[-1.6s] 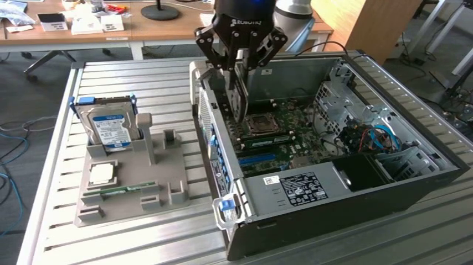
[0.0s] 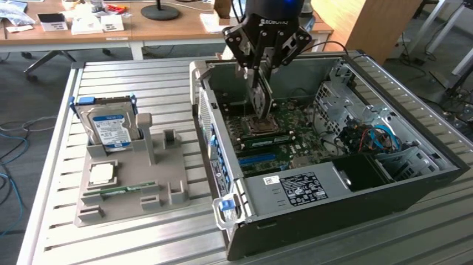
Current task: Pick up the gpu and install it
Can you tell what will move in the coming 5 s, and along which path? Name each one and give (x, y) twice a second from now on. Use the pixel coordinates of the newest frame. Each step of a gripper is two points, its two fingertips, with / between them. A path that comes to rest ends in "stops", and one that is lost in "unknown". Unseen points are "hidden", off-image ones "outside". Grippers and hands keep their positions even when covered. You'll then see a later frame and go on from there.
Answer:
graphics card with black fan: (258, 86) (265, 85) (271, 84) (278, 83) (283, 83) (287, 82) (292, 81) (297, 81) (304, 79) (313, 78) (323, 77)
gripper: (263, 85)/(253, 85) (270, 84)/(261, 84) (277, 83)/(268, 84) (285, 82)/(276, 83) (288, 82)/(279, 83) (288, 82)/(280, 83) (294, 82)/(285, 82) (303, 81)/(294, 81) (312, 80)/(304, 80) (322, 79)/(314, 79) (332, 78)/(324, 78)

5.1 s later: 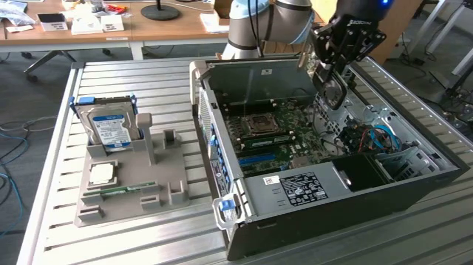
graphics card with black fan: (324, 77) (332, 75) (339, 74) (345, 74) (349, 73) stops
gripper: (334, 78)/(326, 78) (343, 77)/(335, 77) (350, 76)/(342, 77) (356, 75)/(348, 76) (360, 75)/(353, 76) stops

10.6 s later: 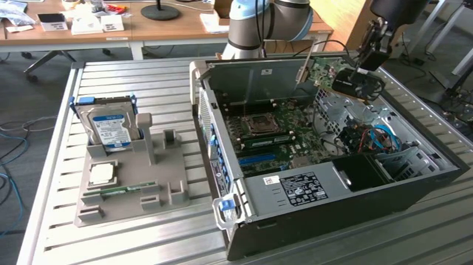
graphics card with black fan: (342, 78) (342, 79) (341, 80) (341, 80) (341, 81) (341, 82) (341, 82) (341, 82) (341, 83) (339, 84) (336, 86)

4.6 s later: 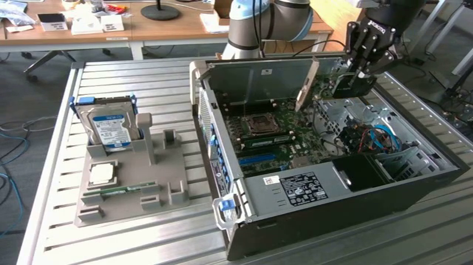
graphics card with black fan: (338, 85) (336, 86) (333, 87) (330, 88) (327, 89) (327, 89) (326, 89) (325, 90) stops
gripper: (350, 79)/(354, 84) (347, 81)/(351, 86) (342, 82)/(346, 88) (339, 83)/(343, 88) (339, 83)/(343, 88) (339, 83)/(343, 88) (337, 83)/(342, 88) (334, 83)/(339, 89) stops

